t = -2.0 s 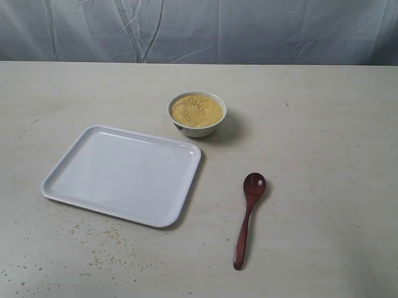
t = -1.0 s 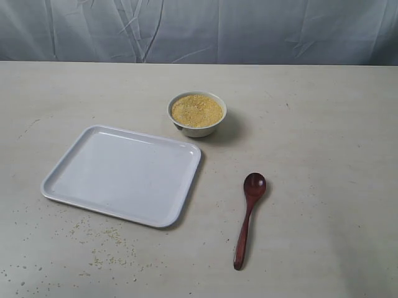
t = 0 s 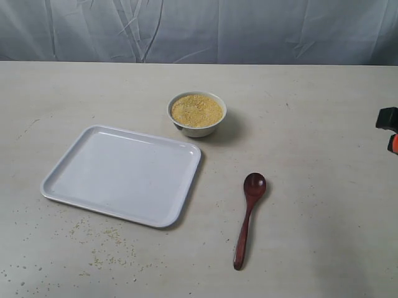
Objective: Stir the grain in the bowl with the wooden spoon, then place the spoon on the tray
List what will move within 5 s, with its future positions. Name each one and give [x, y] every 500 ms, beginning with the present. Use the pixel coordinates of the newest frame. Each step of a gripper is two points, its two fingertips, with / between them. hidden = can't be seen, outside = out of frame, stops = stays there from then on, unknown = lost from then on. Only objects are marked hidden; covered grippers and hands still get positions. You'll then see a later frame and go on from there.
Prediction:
dark red wooden spoon: [249, 216] [249, 216] [249, 216] [249, 216] [250, 207] [241, 166] [213, 94] [215, 121] [207, 112] [212, 112] [216, 113]
robot's right gripper: [395, 135]/[395, 135] [292, 167]/[292, 167] [233, 202]/[252, 206] [229, 215]/[254, 221] [235, 222]/[243, 224] [249, 160]/[257, 160] [213, 101]/[219, 98] [216, 130]/[221, 126] [201, 121]/[218, 110] [196, 117]/[219, 111] [209, 147]/[210, 147]

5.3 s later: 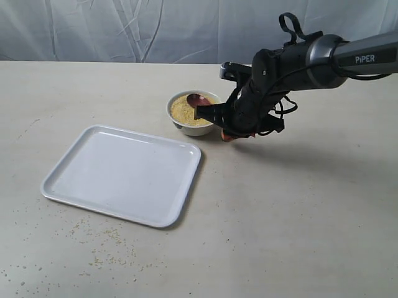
dark red wooden spoon: [219, 113] [220, 109] [221, 105] [221, 104] [221, 104] [221, 104] [221, 104] [222, 103] [225, 89] [220, 69] [205, 77]
robot's right gripper: [222, 135]/[223, 135] [225, 118]/[226, 118] [230, 111]/[230, 111] [218, 84]/[218, 84] [237, 108]/[237, 109] [233, 117]/[237, 134] [235, 100]/[237, 119] [241, 90]/[244, 108] [245, 92]/[245, 95] [229, 49]/[232, 51] [195, 58]/[199, 59]

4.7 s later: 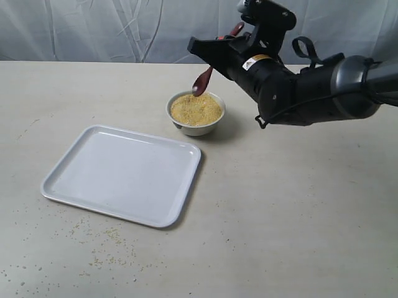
dark red wooden spoon: [216, 61] [197, 88] [199, 83] [202, 78] [204, 73] [208, 75] [199, 78] [193, 72] [201, 82] [209, 82] [205, 76]
robot's right gripper: [217, 44]/[221, 45] [195, 75]/[200, 76] [206, 51]/[210, 51] [216, 71]/[220, 71] [202, 61]/[206, 61] [210, 68]/[214, 68] [193, 60]/[198, 59] [178, 68]/[182, 68] [194, 42]/[199, 42] [202, 79]/[206, 78] [199, 72]/[203, 72]

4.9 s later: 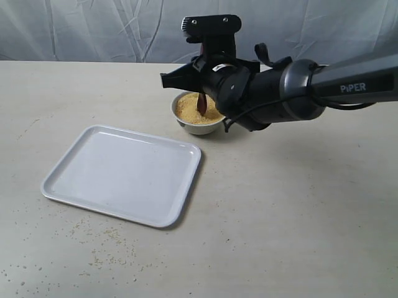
dark red wooden spoon: [205, 78] [209, 71] [200, 71] [115, 113] [142, 169] [138, 172] stops
robot's right gripper: [198, 66]/[202, 65] [203, 57]/[208, 56] [210, 46]/[214, 46] [99, 72]/[104, 72] [116, 151]/[119, 148] [104, 168]/[129, 145] [139, 153]/[141, 152] [249, 127]/[249, 127] [372, 130]/[372, 130] outside outside

